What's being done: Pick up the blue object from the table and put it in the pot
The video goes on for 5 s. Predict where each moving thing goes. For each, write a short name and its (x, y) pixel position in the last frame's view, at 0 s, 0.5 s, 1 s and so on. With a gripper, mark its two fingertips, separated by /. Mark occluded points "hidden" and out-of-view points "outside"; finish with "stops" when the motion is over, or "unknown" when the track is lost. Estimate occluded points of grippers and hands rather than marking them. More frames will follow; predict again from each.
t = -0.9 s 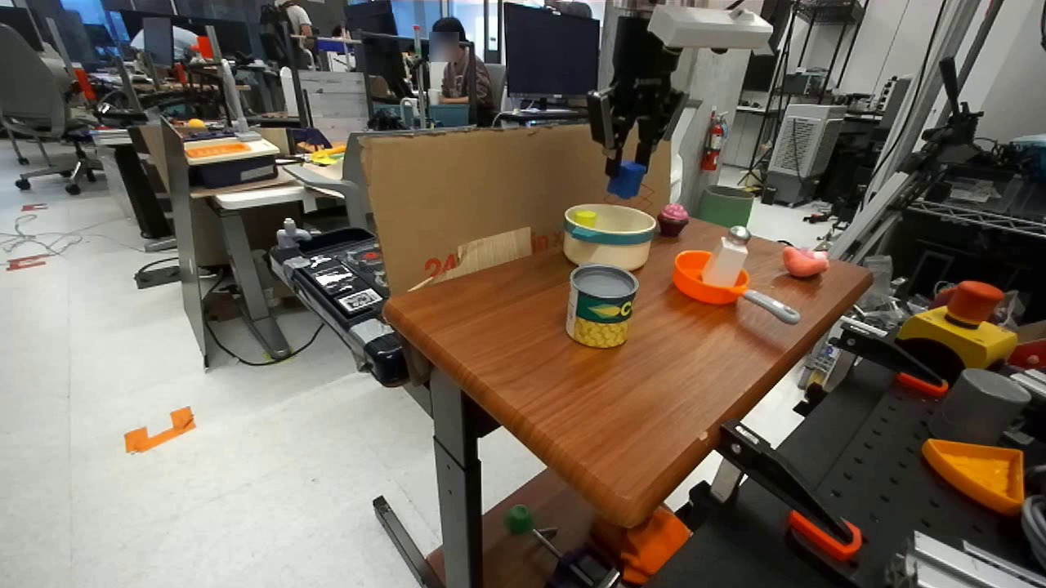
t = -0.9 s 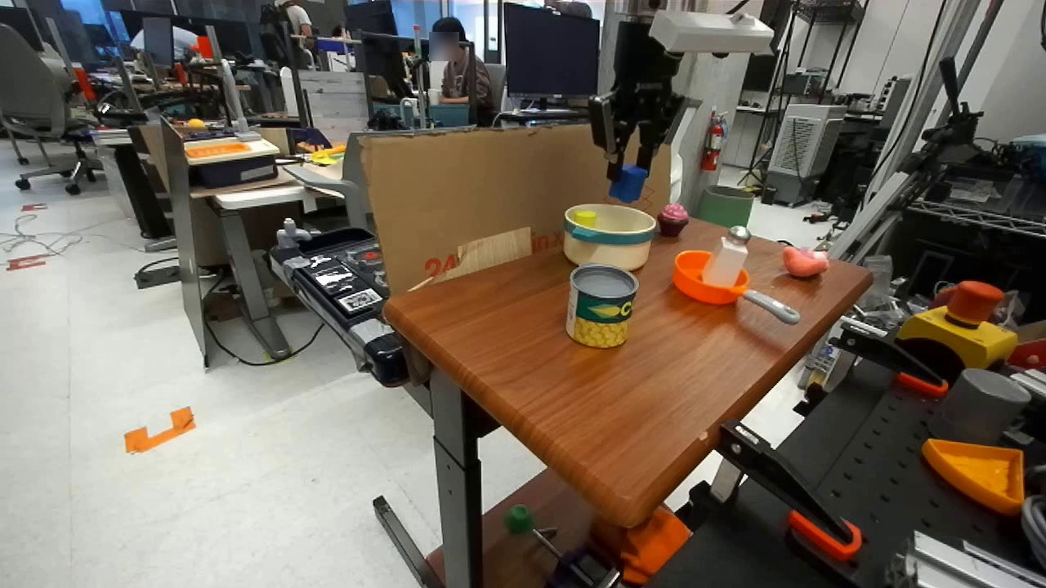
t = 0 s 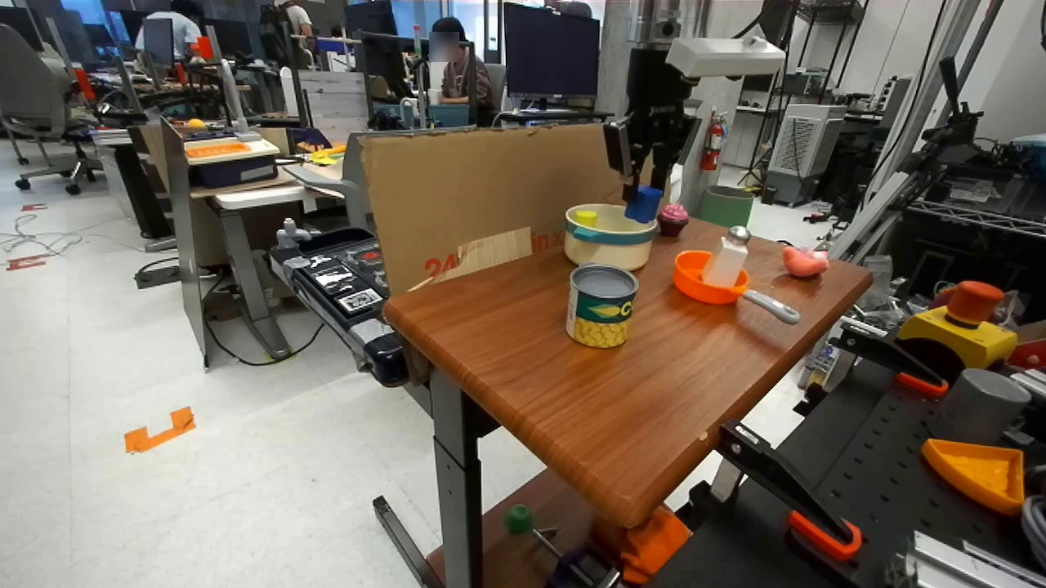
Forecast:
blue block: (644, 204) (638, 217) (630, 235) (609, 236) stops
gripper: (654, 196)/(631, 202) (651, 191)/(628, 196) (652, 187)/(628, 192) (666, 178)/(624, 188) (676, 180)/(634, 189) (728, 161)/(685, 169) (785, 152)/(745, 161) (827, 148)/(797, 159) (836, 150)/(806, 161) stops

